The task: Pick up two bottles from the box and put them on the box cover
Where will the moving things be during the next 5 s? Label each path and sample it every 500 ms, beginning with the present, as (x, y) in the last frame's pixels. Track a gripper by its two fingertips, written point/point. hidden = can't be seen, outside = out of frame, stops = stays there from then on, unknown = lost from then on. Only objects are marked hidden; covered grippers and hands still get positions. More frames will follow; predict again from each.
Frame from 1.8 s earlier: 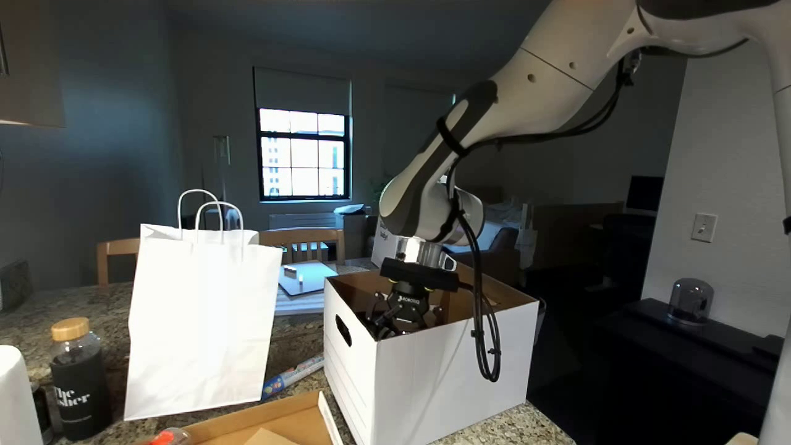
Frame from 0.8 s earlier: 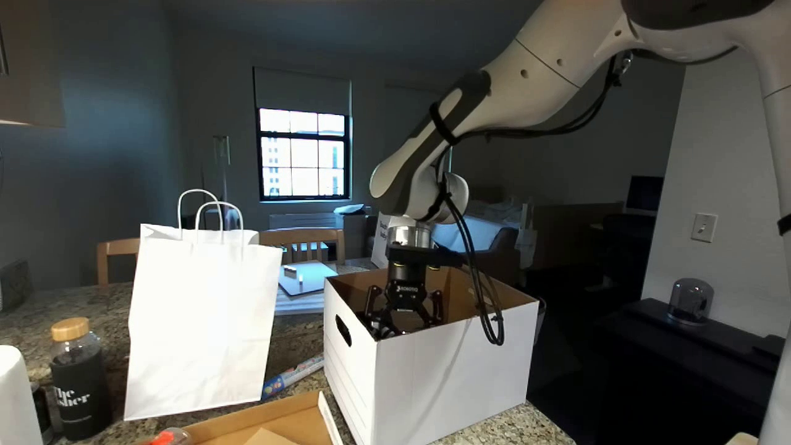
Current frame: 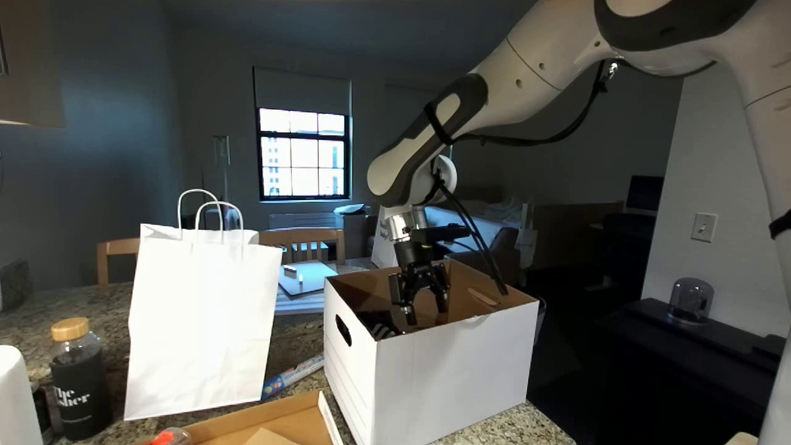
gripper: (443, 313)/(414, 325) (456, 296)/(439, 306) (455, 297)/(439, 307) (435, 293)/(420, 305) (414, 305)/(406, 322) (416, 328)/(421, 348) (413, 339)/(423, 360) (412, 338)/(422, 359) (410, 332)/(421, 356) (416, 321)/(431, 348) (424, 319)/(438, 346)

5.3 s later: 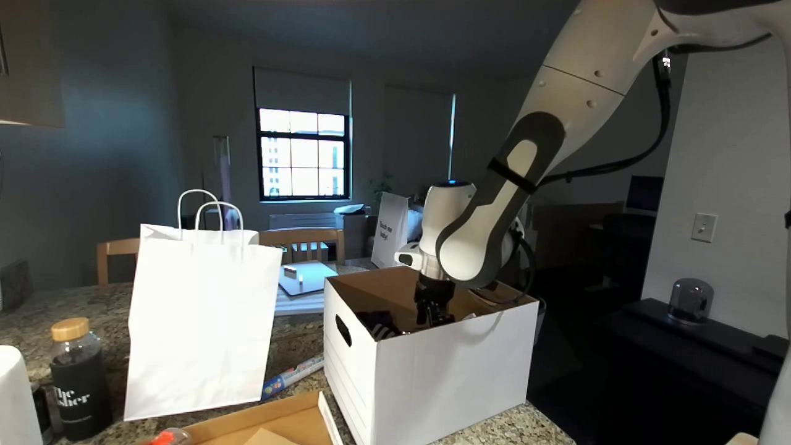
gripper: (422, 325)/(436, 352) (436, 319)/(441, 346) (430, 324)/(434, 352) (429, 324)/(433, 352) (430, 324)/(435, 351) (433, 324)/(437, 351) (424, 332)/(428, 361) (417, 336)/(421, 366) (414, 336)/(419, 365) (410, 336)/(417, 366) (402, 336)/(409, 366)

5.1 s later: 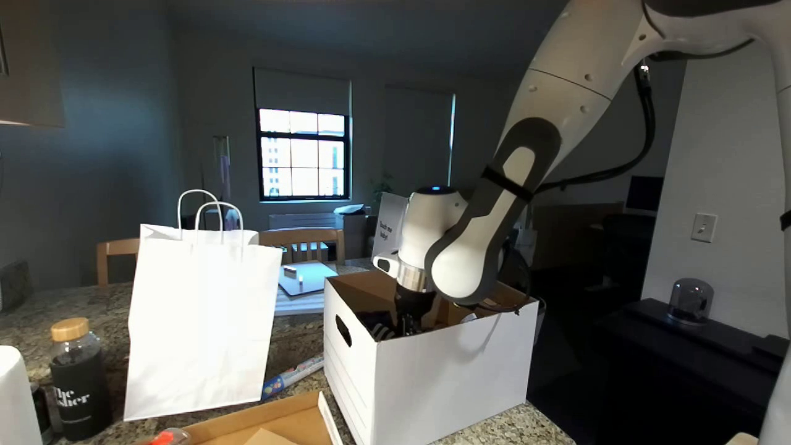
gripper: (400, 336)/(407, 367) (397, 335)/(403, 366) (401, 327)/(407, 357) (407, 321)/(414, 351) (412, 323)/(422, 352) (422, 319)/(435, 346) (430, 308)/(444, 333) (432, 305)/(446, 329) (434, 309)/(450, 334) (437, 313)/(456, 338) (438, 315)/(456, 340)

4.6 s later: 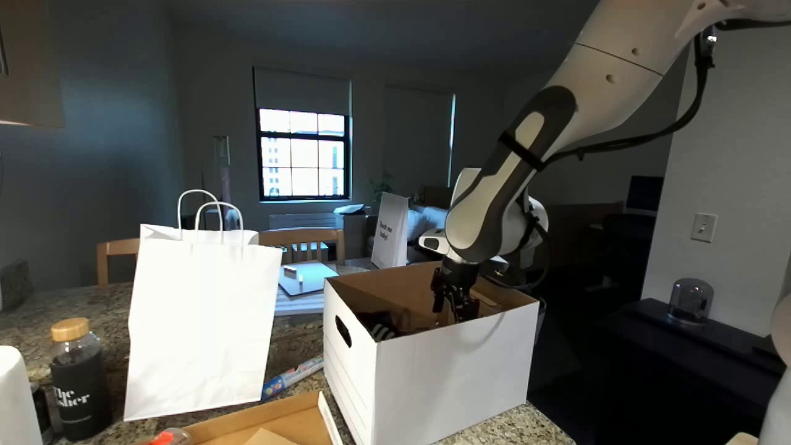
gripper: (437, 313)/(456, 338) (438, 315)/(456, 340) (439, 322)/(457, 348) (436, 327)/(454, 354) (434, 330)/(451, 358) (435, 336)/(450, 358) (440, 342)/(450, 356) (441, 343)/(451, 357) (441, 341)/(451, 355) (437, 326)/(447, 340) (433, 316)/(444, 330)

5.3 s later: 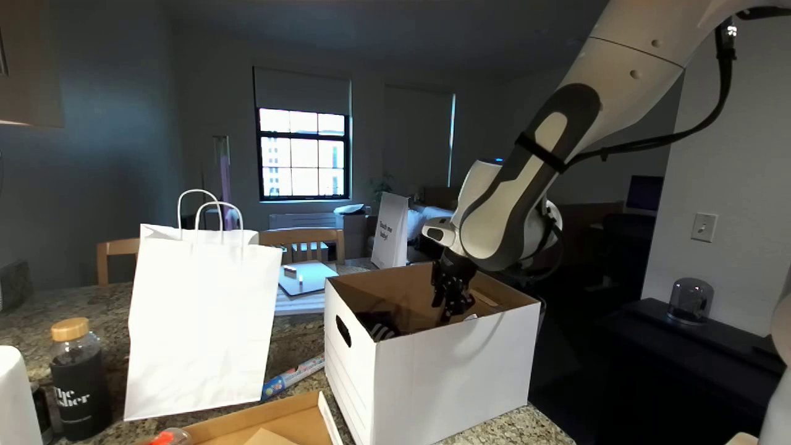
white cardboard box: (430, 356) (430, 356) (430, 356) (430, 356) (430, 356) (430, 356) (432, 359) (435, 362) (438, 365) (441, 368) (443, 370)
gripper: (436, 307)/(443, 321) (435, 301)/(450, 328) (431, 304)/(447, 334) (421, 307)/(436, 338) (416, 307)/(430, 338) (417, 308)/(432, 339) (418, 314)/(433, 346) (422, 328)/(437, 360) (424, 345)/(439, 378) (425, 351)/(440, 384) (428, 355)/(444, 388)

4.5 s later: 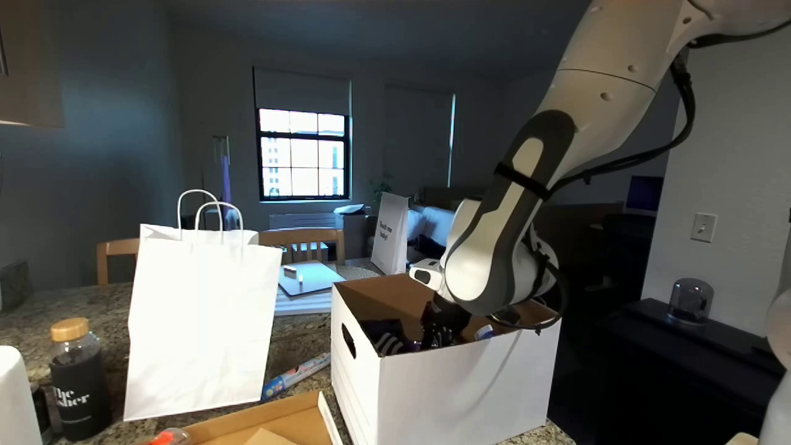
gripper: (425, 351)/(440, 384) (429, 355)/(444, 389) (430, 359)/(446, 393) (423, 366)/(441, 401) (432, 366)/(451, 399) (435, 371)/(456, 403) (438, 355)/(458, 387) (454, 358)/(476, 386) (456, 360)/(476, 388) (446, 364)/(467, 395) (437, 370)/(458, 404)

